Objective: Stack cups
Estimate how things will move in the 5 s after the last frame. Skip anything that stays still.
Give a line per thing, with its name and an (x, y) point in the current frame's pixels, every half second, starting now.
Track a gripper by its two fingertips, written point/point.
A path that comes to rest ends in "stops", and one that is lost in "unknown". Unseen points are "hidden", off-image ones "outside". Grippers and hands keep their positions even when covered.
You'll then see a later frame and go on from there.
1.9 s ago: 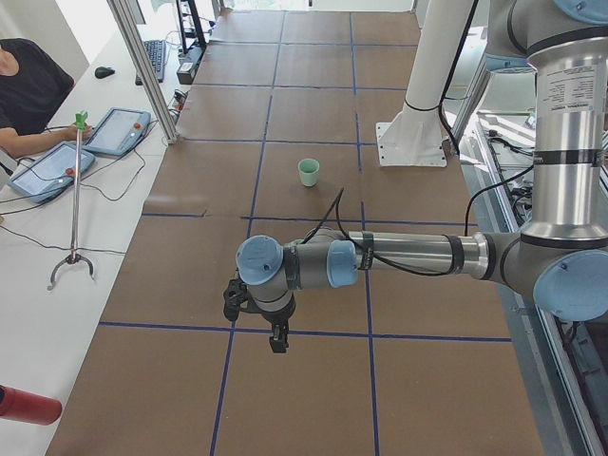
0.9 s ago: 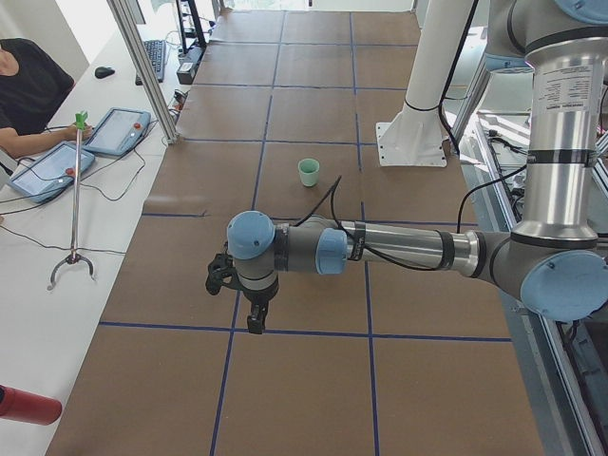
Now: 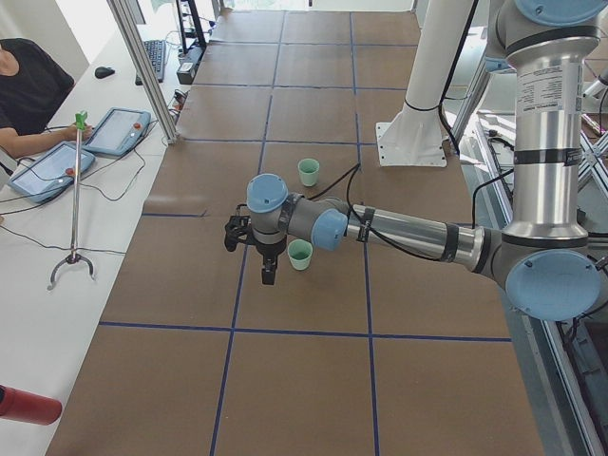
light green cup: (300, 255) (300, 255) (300, 255) (300, 255) (300, 255) (300, 250) (300, 221) (302, 191) (304, 162) (301, 153) (302, 151)
robot's left gripper: (277, 279)/(280, 251) (295, 277)/(295, 250) (294, 278)/(295, 252) (297, 276)/(299, 251) (299, 279)/(301, 257) (299, 258)/(299, 256) (302, 230)/(302, 229) (300, 192)/(300, 191) (311, 166)/(311, 166) (306, 156)/(305, 155) (305, 159)/(305, 158)

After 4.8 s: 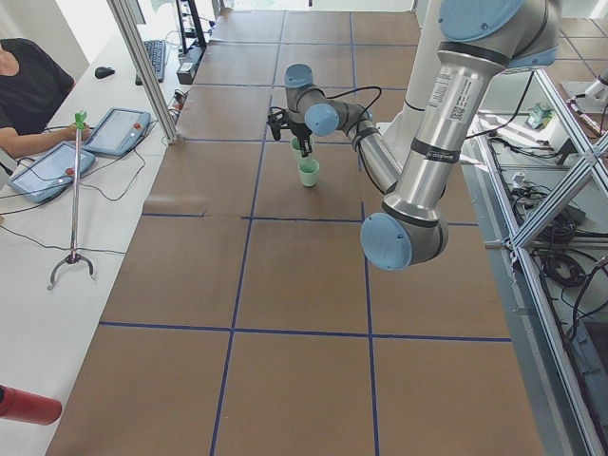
light green cup: (301, 150) (303, 153) (305, 156) (307, 159) (308, 163) (308, 167) stops
robot's left gripper: (305, 157)/(305, 156) (306, 163)/(305, 162) (310, 163)/(310, 162) (310, 163)/(310, 160) (306, 168)/(303, 150) (274, 188)/(277, 167) (260, 242)/(264, 217) (259, 322)/(270, 291) (271, 341)/(282, 307) (273, 334)/(283, 300) (273, 334)/(283, 300)

